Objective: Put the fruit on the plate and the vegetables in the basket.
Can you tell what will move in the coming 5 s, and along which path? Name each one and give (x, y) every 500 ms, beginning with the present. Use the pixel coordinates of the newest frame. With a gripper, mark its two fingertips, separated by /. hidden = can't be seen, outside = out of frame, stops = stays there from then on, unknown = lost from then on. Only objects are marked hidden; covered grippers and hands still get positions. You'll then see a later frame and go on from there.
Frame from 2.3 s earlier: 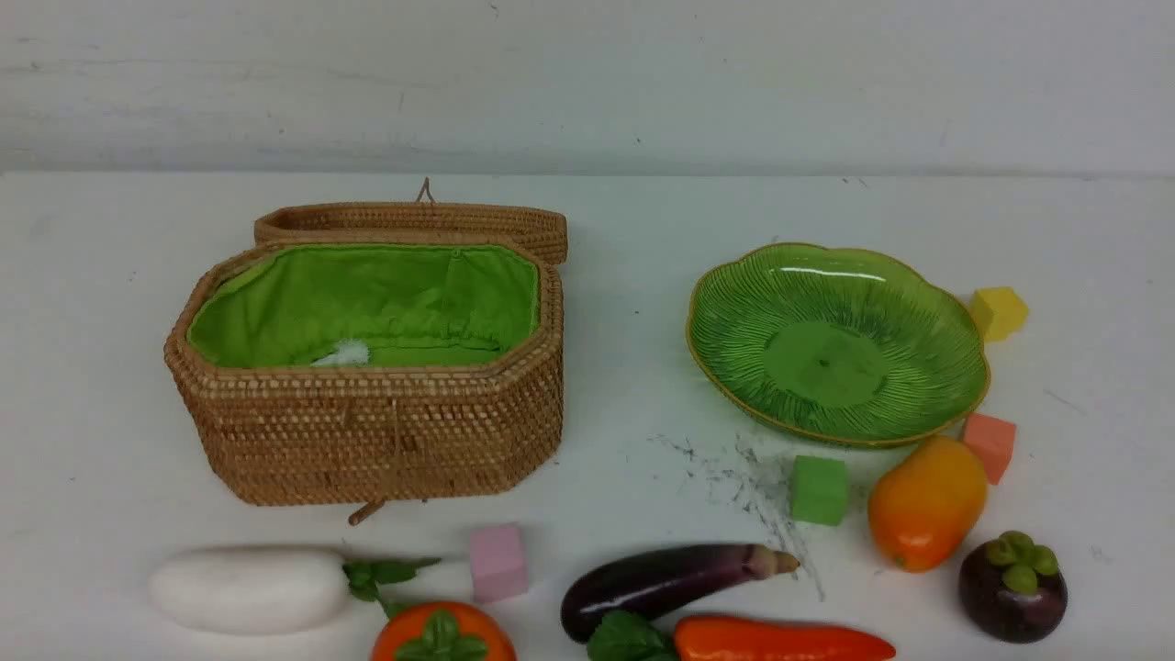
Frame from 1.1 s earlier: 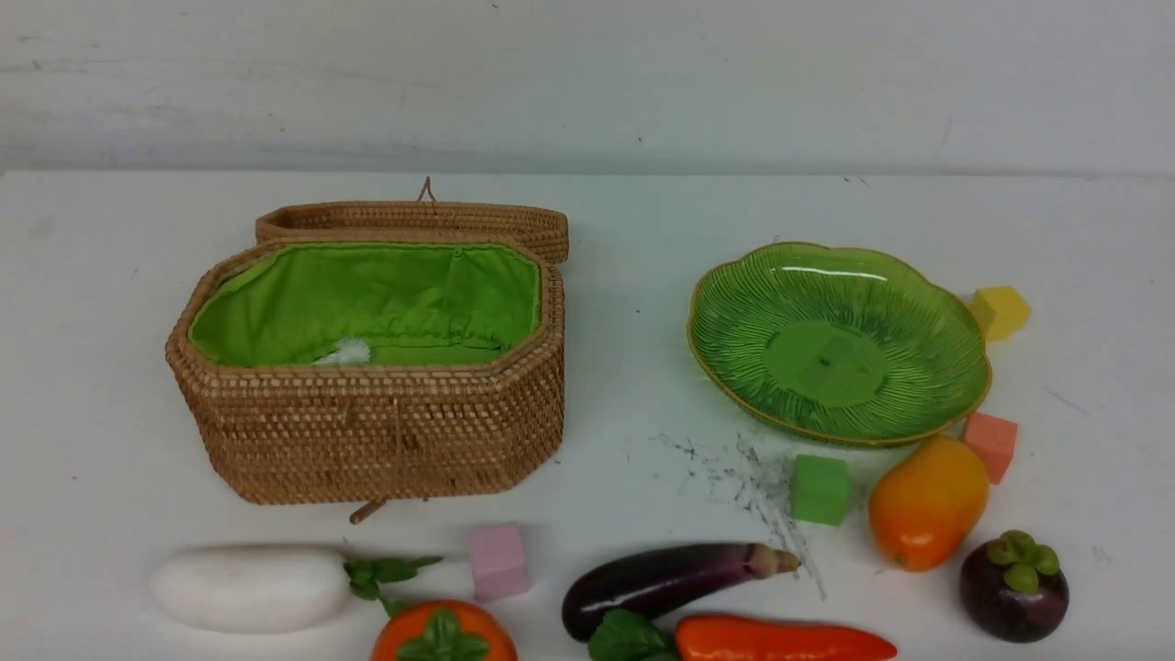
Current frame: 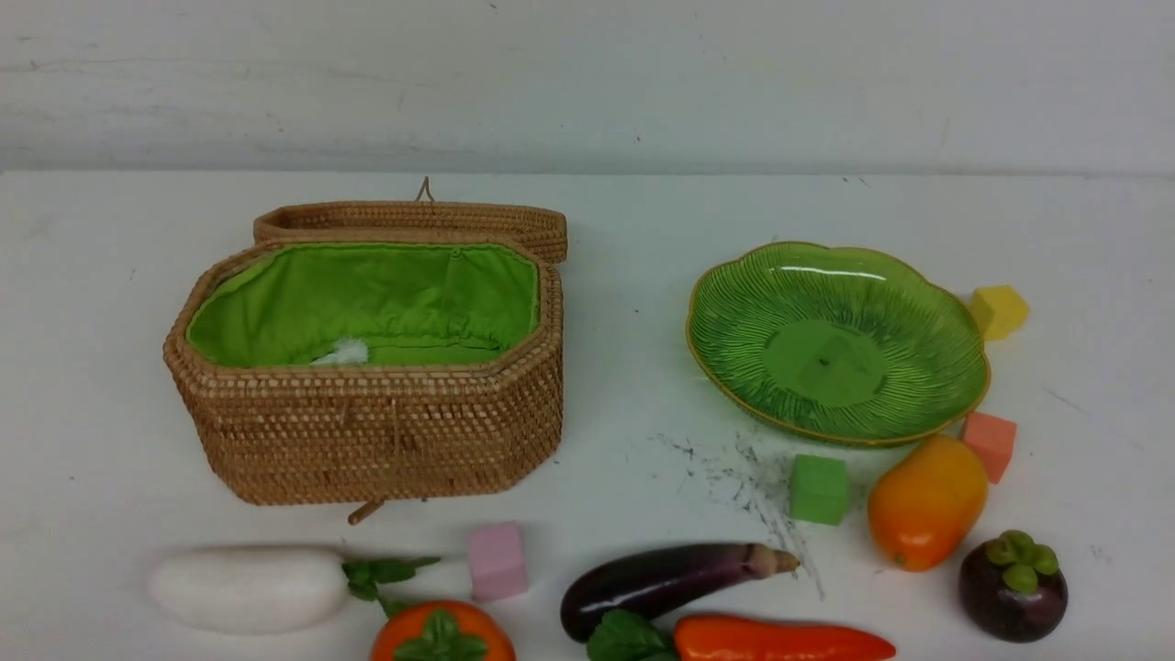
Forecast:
white radish with green leaves: (272, 588) (272, 588) (272, 588) (272, 588) (272, 588) (272, 588) (276, 588) (286, 584) (226, 542) (236, 376) (320, 219)
robot's left gripper: outside outside outside (9, 594)/(64, 570) (108, 567)/(167, 543) (175, 484)/(221, 557) (242, 506)/(261, 587) (261, 598)/(280, 659) (207, 552)/(228, 622) (116, 221)/(164, 311) (333, 198)/(358, 271)

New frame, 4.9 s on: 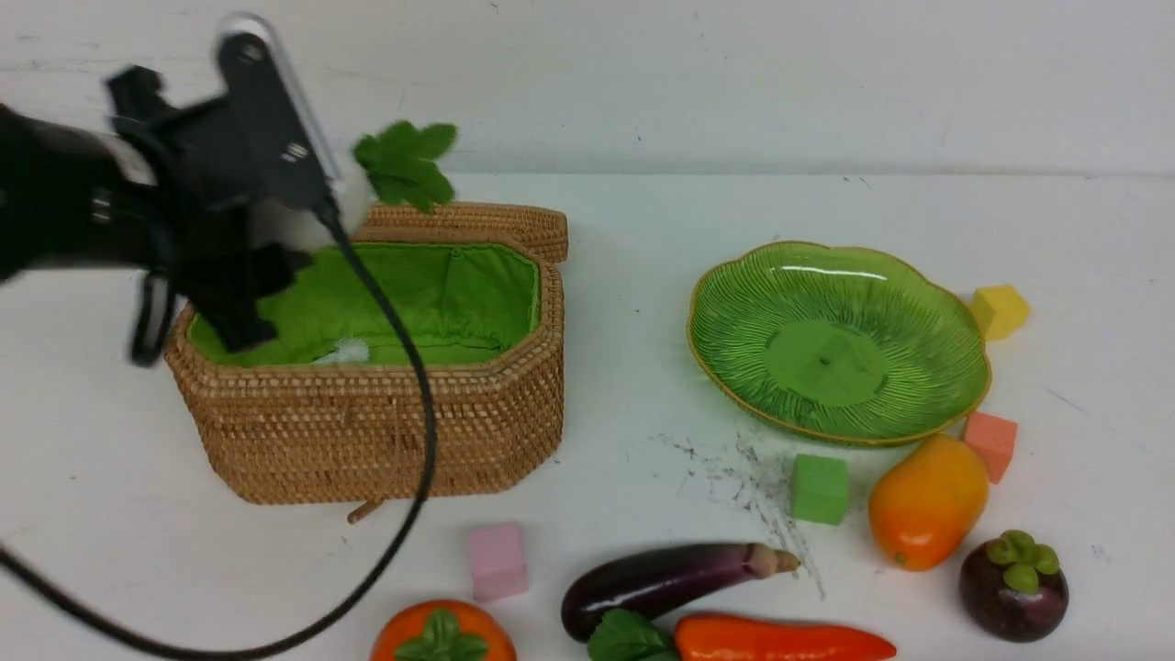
white radish with green leaves: (303, 206) (389, 274) (386, 312) (383, 350) (382, 365) stops
orange persimmon: (443, 654) (443, 654) (443, 654) (443, 654) (443, 654) (443, 654) (457, 641) (494, 608) (637, 437) (805, 250) (798, 342)
robot's left gripper: (274, 188)/(304, 264) (368, 255)/(396, 322) (339, 254)/(382, 324) (326, 355)/(375, 415) (313, 576)/(400, 562) outside outside/(446, 652) outside (532, 321)/(571, 309) (759, 253)/(797, 246) (746, 348)/(780, 341)

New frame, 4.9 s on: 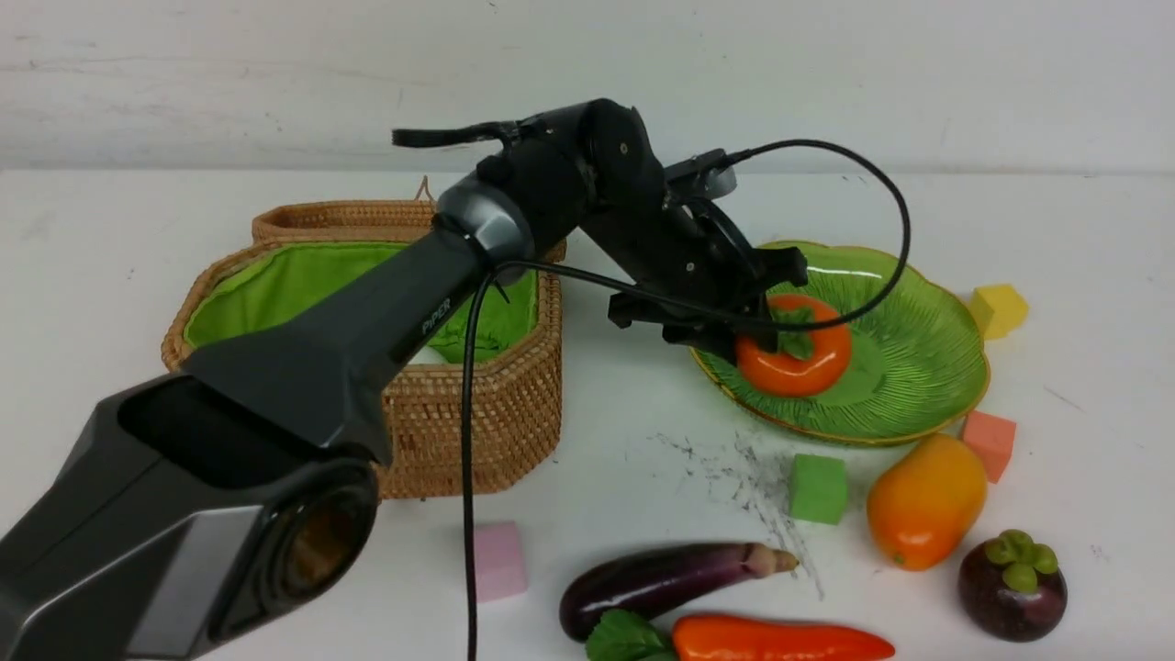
orange persimmon: (793, 345) (817, 330) (863, 286) (813, 297) stops
purple eggplant: (668, 582) (668, 582) (668, 582) (668, 582) (666, 579) (614, 526) (487, 401) (359, 276) (380, 349) hidden hidden
robot's left gripper: (747, 351)/(780, 345) (722, 376)/(789, 364) (668, 211)/(755, 204) (507, 297)/(578, 338) (592, 502)/(631, 573) (620, 553)/(655, 612) (613, 465)/(644, 514) (254, 197)/(298, 237) (281, 245)/(349, 300) (604, 301)/(662, 358) (729, 620)/outside

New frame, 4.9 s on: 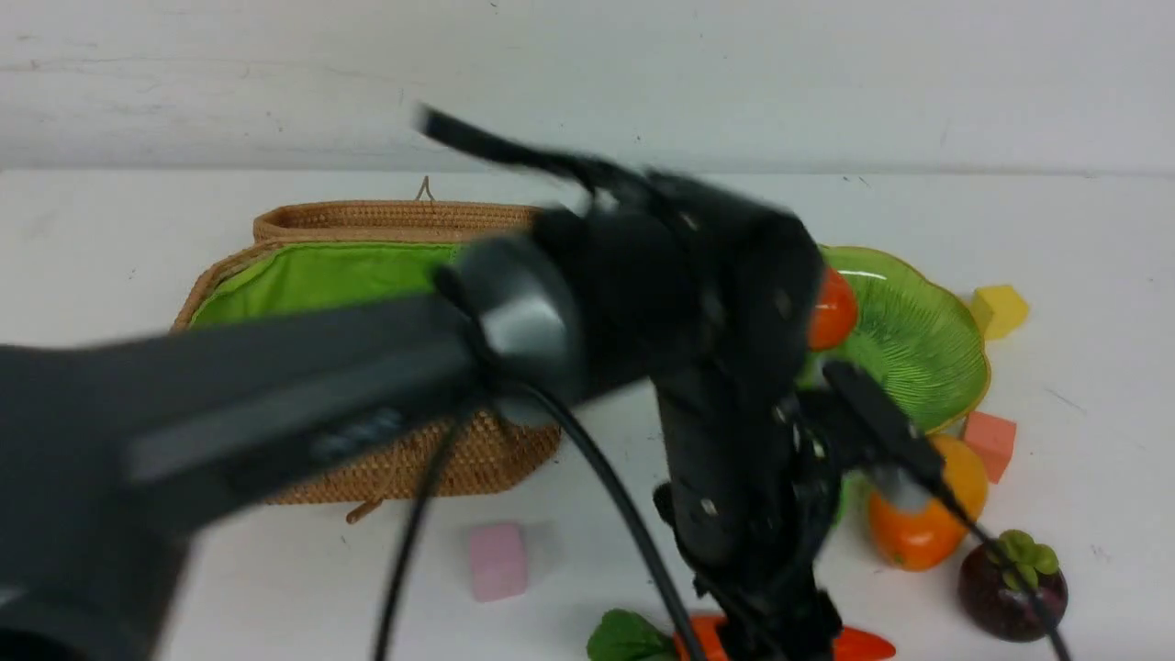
orange carrot with green leaves: (738, 643) (764, 644) (709, 543) (343, 213) (367, 263) (391, 312) (415, 362) stops
robot's left gripper: (728, 576)/outside (720, 651)/outside (666, 552)/(690, 606) (299, 233)/(331, 278) (310, 267)/(348, 315) (314, 259)/(356, 307) (211, 146)/(255, 187) (187, 363)/(223, 418) outside (115, 630)/(115, 630) outside

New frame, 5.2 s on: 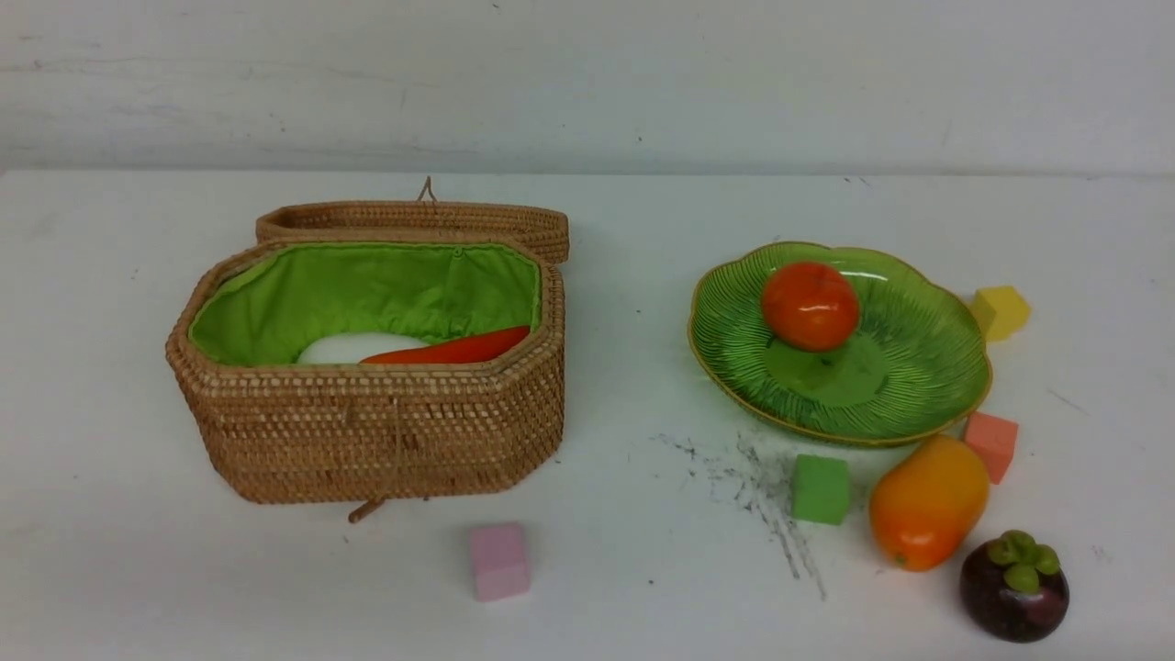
dark purple mangosteen: (1013, 588) (1013, 588) (1013, 588) (1013, 588) (1013, 588) (1013, 588) (1013, 588) (1013, 588) (1013, 588) (1016, 587) (1033, 542)
robot's right gripper: outside outside outside outside outside outside outside outside (1066, 506)/(1126, 529) (991, 566)/(1101, 610) (982, 566)/(1071, 599)

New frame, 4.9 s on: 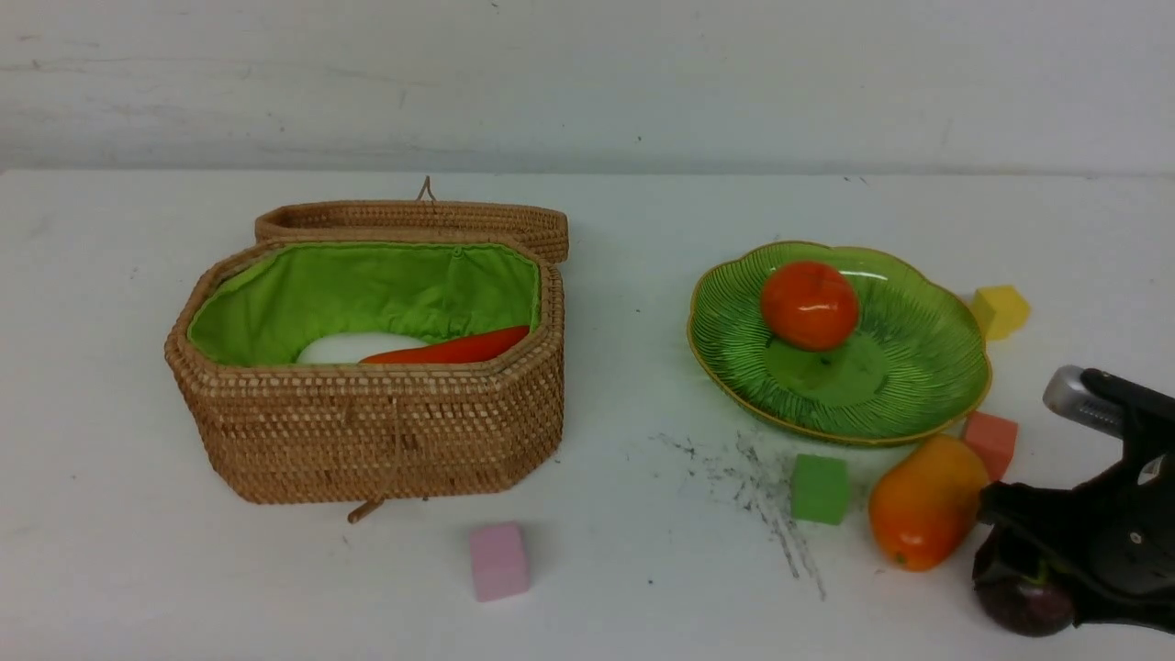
dark purple mangosteen: (1026, 584) (1059, 376) (970, 314) (889, 362) (907, 323) stops
yellow-orange mango: (927, 501) (927, 501) (927, 501) (927, 501) (927, 501) (927, 501) (925, 509) (922, 518) (887, 458) (839, 356) (824, 351)
robot's right gripper: (980, 570)/(1069, 603) (1016, 375)/(1103, 409) (876, 307)/(948, 329) (858, 330)/(940, 355) (901, 337)/(985, 355) (919, 458)/(1007, 495) (886, 478)/(966, 519) (879, 496)/(957, 531) (871, 348)/(947, 369) (820, 359)/(864, 319) (815, 380)/(856, 336)

